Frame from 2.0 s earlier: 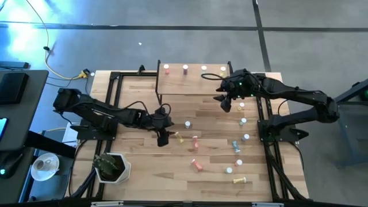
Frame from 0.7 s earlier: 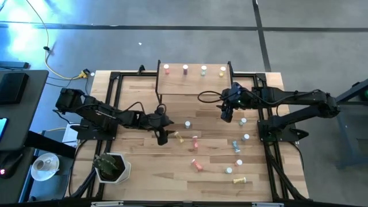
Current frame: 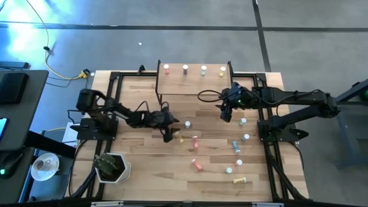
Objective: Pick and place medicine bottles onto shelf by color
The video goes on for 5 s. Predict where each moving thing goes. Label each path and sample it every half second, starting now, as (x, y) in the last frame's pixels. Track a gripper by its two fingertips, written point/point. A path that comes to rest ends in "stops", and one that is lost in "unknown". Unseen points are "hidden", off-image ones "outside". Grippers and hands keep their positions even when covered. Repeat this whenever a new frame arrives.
green bottle with white cap: (187, 125) (187, 125) (187, 125) (187, 125) (187, 125) (188, 124) (188, 124) (191, 120) (197, 114) (199, 115) (199, 119)
robot's left gripper: (179, 122)/(180, 129) (184, 122)/(184, 129) (185, 121)/(185, 128) (188, 122)/(187, 129) (187, 123)/(187, 129) (188, 124)/(188, 127) (188, 124)/(188, 127) (192, 121)/(192, 123) (198, 113)/(197, 116) (198, 114)/(198, 117) (198, 119)/(198, 122)
robot's right gripper: (216, 105)/(219, 98) (216, 105)/(219, 98) (216, 105)/(218, 98) (216, 105)/(218, 98) (216, 105)/(218, 98) (216, 105)/(218, 98) (216, 105)/(218, 98) (211, 105)/(213, 97) (210, 96)/(213, 88) (208, 96)/(211, 87) (211, 103)/(212, 94)

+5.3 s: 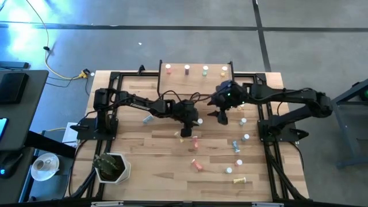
green bottle with white cap: (200, 122) (202, 120) (204, 117) (207, 115) (207, 115) (207, 115) (208, 114) (212, 106) (210, 93) (208, 80) (206, 80)
robot's left gripper: (198, 121)/(198, 125) (200, 119)/(200, 122) (205, 116)/(205, 120) (208, 115)/(208, 118) (208, 115)/(208, 118) (208, 115)/(208, 118) (207, 113)/(207, 120) (202, 106)/(203, 114) (197, 104)/(198, 112) (191, 102)/(192, 110) (186, 99)/(188, 107)
robot's right gripper: (208, 115)/(207, 106) (206, 121)/(205, 112) (205, 121)/(203, 112) (206, 119)/(205, 110) (206, 117)/(205, 111) (206, 116)/(205, 112) (206, 116)/(206, 112) (209, 107)/(209, 102) (214, 78)/(215, 73) (205, 81)/(206, 78) (202, 81)/(204, 78)

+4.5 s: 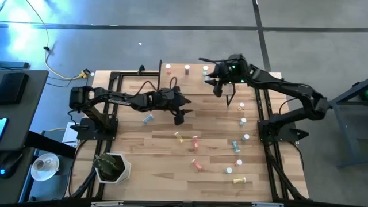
robot's left gripper: (191, 102)/(192, 110) (186, 99)/(188, 107) (186, 99)/(188, 107) (186, 99)/(188, 107) (186, 99)/(188, 107) (186, 99)/(187, 107) (185, 101)/(186, 108) (184, 105)/(185, 112) stops
robot's right gripper: (205, 81)/(206, 78) (202, 81)/(204, 78) (203, 79)/(205, 76) (203, 80)/(205, 76) (203, 78)/(205, 73) (203, 79)/(205, 73) (203, 76)/(206, 71) (206, 84)/(208, 78) (214, 98)/(215, 92) (220, 109)/(221, 102) (223, 118)/(224, 112)

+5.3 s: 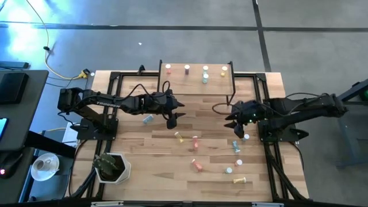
robot's left gripper: (184, 106)/(185, 114) (182, 117)/(183, 124) (180, 128)/(181, 135) (178, 133)/(180, 140) (174, 129)/(177, 136) (173, 116)/(175, 124) (172, 105)/(174, 113) (169, 103)/(171, 111) stops
robot's right gripper: (224, 126)/(225, 120) (222, 129)/(223, 123) (219, 133)/(220, 128) (215, 133)/(216, 127) (207, 132)/(208, 124) (201, 137)/(203, 130) (196, 135)/(201, 129) (195, 144)/(201, 140) (194, 146)/(200, 142) (195, 146)/(200, 143) (199, 144)/(201, 143)

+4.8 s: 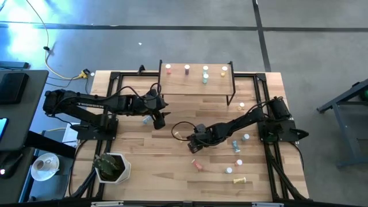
red bottle with white cap: hidden hidden (190, 134) (188, 124) (187, 114) (186, 102) (184, 105) stops
robot's left gripper: (168, 105)/(170, 112) (167, 106)/(169, 113) (170, 115)/(170, 123) (176, 112)/(176, 120) (179, 103)/(179, 112) (174, 92)/(174, 100) (179, 99)/(179, 106) (180, 101)/(180, 108) stops
robot's right gripper: (198, 145)/(202, 143) (199, 142)/(201, 141) (195, 139)/(196, 137) (191, 129)/(192, 126) (190, 119)/(190, 116) (188, 107)/(188, 104) (186, 110)/(187, 107) stops

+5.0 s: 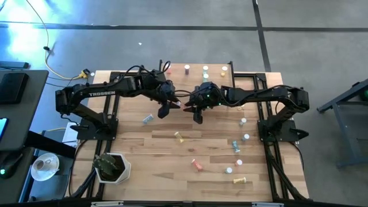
red bottle with white cap: (182, 105) (182, 105) (178, 95) (166, 73) (161, 59) (163, 59) (166, 65) (168, 68) hidden hidden hidden
robot's left gripper: (180, 103)/(180, 107) (180, 103)/(180, 107) (175, 93)/(176, 97) (162, 68)/(164, 72) (157, 58)/(159, 61) (163, 65)/(165, 68) (166, 74)/(168, 77) stops
robot's right gripper: (184, 110)/(184, 107) (184, 110)/(184, 104) (189, 102)/(191, 94) (193, 100)/(194, 93) stops

